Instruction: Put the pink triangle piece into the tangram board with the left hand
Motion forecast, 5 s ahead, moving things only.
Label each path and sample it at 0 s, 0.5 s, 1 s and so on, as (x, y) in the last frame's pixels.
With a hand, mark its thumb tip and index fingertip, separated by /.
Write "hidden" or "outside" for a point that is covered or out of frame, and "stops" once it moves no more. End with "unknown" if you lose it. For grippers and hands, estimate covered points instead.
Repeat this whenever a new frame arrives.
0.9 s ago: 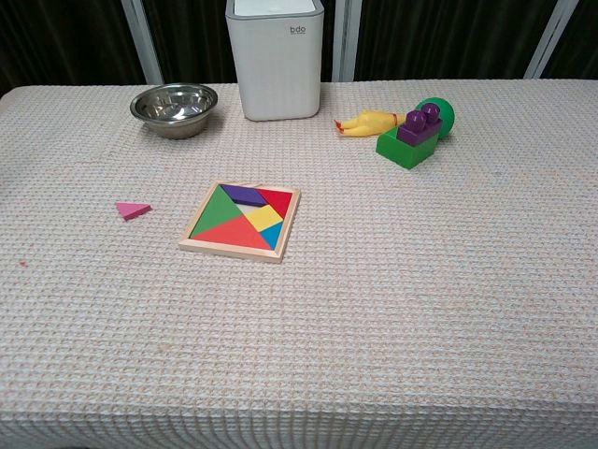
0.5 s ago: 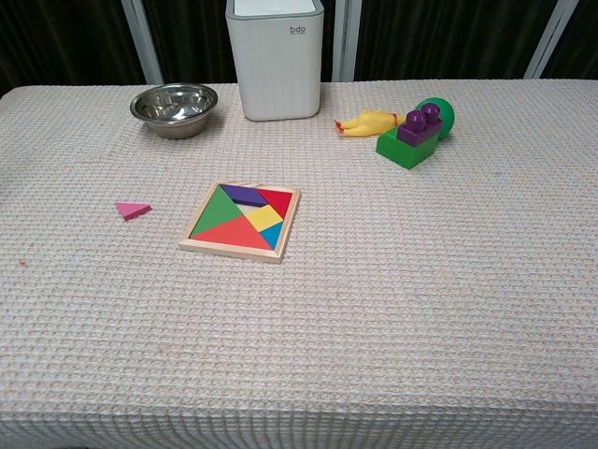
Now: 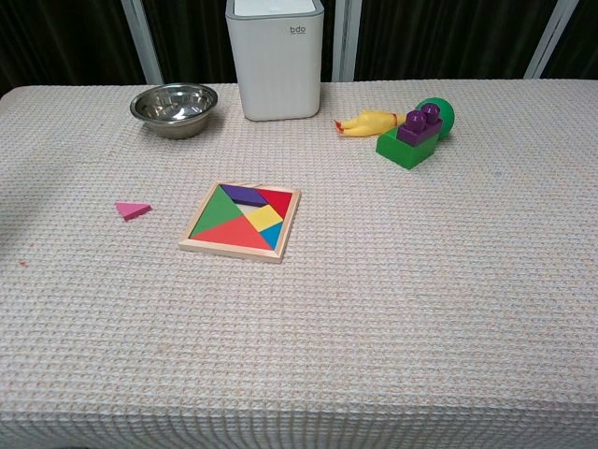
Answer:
pink triangle piece: (132, 210) (132, 210) (132, 210) (132, 210) (132, 210) (132, 210) (133, 209) (136, 205) (168, 193) (229, 208) (240, 201)
left robot hand: outside (69, 237)/(115, 166) (92, 230)/(131, 173) (112, 227)/(139, 190) (116, 224)/(138, 195) (121, 227)/(136, 201) (127, 222)/(140, 200) (134, 217)/(144, 196) (165, 206)/(177, 185) (226, 222)/(239, 200) (238, 215)/(248, 195)

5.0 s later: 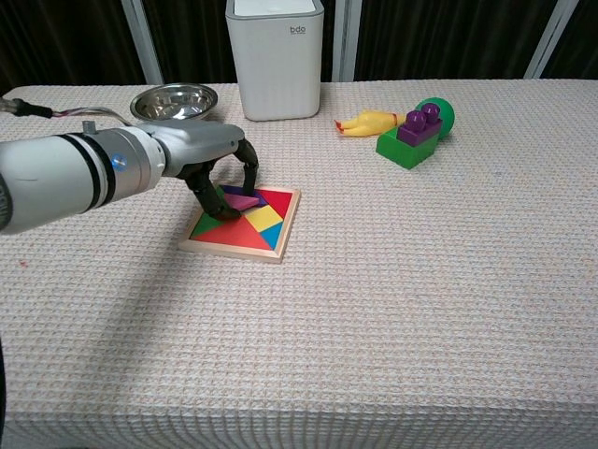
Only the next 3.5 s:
pink triangle piece: (240, 201) (245, 202) (247, 203) (247, 203) (247, 203) (254, 201) stops
left robot hand: (238, 215)/(248, 195) (245, 216)/(253, 195) (246, 217)/(257, 198) (243, 206)/(271, 166) (230, 196)/(257, 156) (246, 205)/(272, 166) (241, 197)/(268, 158) (178, 146)/(206, 93)

